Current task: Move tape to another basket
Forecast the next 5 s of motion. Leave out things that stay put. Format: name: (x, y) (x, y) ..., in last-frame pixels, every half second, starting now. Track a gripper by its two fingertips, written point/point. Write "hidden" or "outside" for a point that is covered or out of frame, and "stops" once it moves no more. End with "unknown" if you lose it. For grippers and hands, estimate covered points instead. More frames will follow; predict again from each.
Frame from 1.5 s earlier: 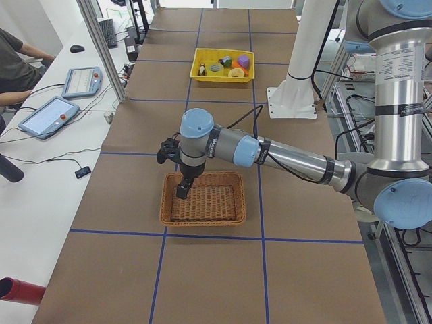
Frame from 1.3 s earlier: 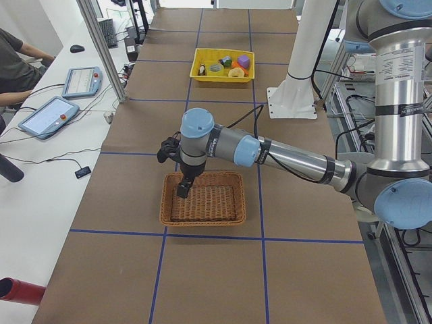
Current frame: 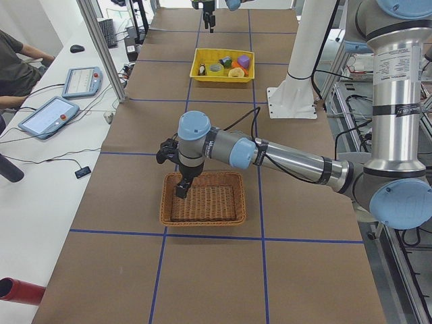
yellow tape roll: (215, 70) (215, 70) (215, 70) (215, 70) (213, 65) (212, 59) (216, 53) (225, 45) (229, 36) (225, 28) (220, 19)
robot's left gripper: (183, 196)/(195, 176) (183, 193)/(193, 173) (182, 191)/(193, 172) (181, 189)/(193, 171) (182, 189)/(193, 170) (181, 186)/(191, 166) (186, 163)/(193, 143) (191, 143)/(195, 124) (195, 132)/(197, 113) (198, 119)/(200, 101) (204, 94)/(203, 76)
robot's right gripper: (212, 35)/(207, 32) (215, 58)/(210, 53) (217, 67)/(211, 61) (215, 71)/(210, 66) (212, 69)/(211, 68) (208, 59)/(207, 58) (212, 56)/(211, 56) (224, 50)/(222, 51) (232, 44)/(230, 46) (234, 40)/(232, 43) (221, 29)/(221, 33)

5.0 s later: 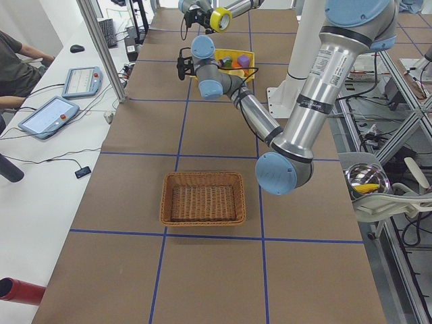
yellow tape roll: (220, 19) (211, 23) (201, 28) (196, 34) (192, 39) (193, 41) (194, 43) (194, 43) (195, 54) (196, 65) (192, 93)
robot's left gripper: (204, 92)/(203, 74) (201, 71)/(200, 51) (195, 59)/(190, 39) (195, 49)/(190, 30) (196, 47)/(191, 28) (197, 46)/(191, 28) (195, 41)/(192, 31) (195, 38)/(194, 34) (196, 42)/(195, 38) (197, 58)/(196, 53) (193, 87)/(192, 82)
robot's right gripper: (220, 29)/(220, 33) (209, 32)/(209, 36) (202, 38)/(203, 41) (197, 43)/(198, 47) (195, 50)/(196, 54) (196, 54)/(197, 58) (198, 56)/(199, 60) (197, 55)/(199, 62) (195, 47)/(199, 63) (195, 40)/(199, 56) (197, 31)/(198, 45)

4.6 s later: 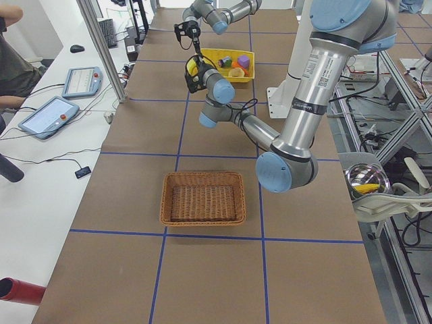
yellow tape roll: (196, 67) (191, 100) (190, 132) (189, 162) (189, 190) (194, 193) (200, 195) (207, 194) stops
robot's left gripper: (197, 64)/(196, 60) (190, 94)/(189, 90) (181, 138)/(181, 133) (186, 172)/(186, 167) (188, 182)/(188, 177) (193, 190)/(192, 185) (199, 187)/(198, 183) (208, 188)/(207, 184) (209, 191)/(207, 180) (212, 189)/(210, 172) (206, 191)/(206, 172)
robot's right gripper: (195, 38)/(198, 53) (197, 29)/(198, 43) (198, 25)/(197, 36) (200, 23)/(199, 30) (200, 18)/(200, 21) (200, 18)/(199, 18) (199, 23)/(198, 20) stops

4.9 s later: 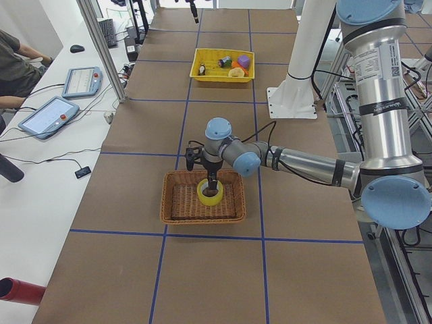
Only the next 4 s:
robot's left gripper: (207, 190)/(207, 171) (203, 197)/(207, 178) (199, 197)/(204, 178) (194, 193)/(200, 174) (188, 188)/(194, 169) (177, 186)/(183, 168) (178, 188)/(185, 169) (180, 182)/(187, 164) (181, 178)/(189, 160)
robot's right gripper: (197, 25)/(196, 22) (195, 25)/(193, 20) (202, 24)/(200, 19) (210, 22)/(208, 17) (209, 17)/(208, 12) (207, 10)/(206, 6) stops

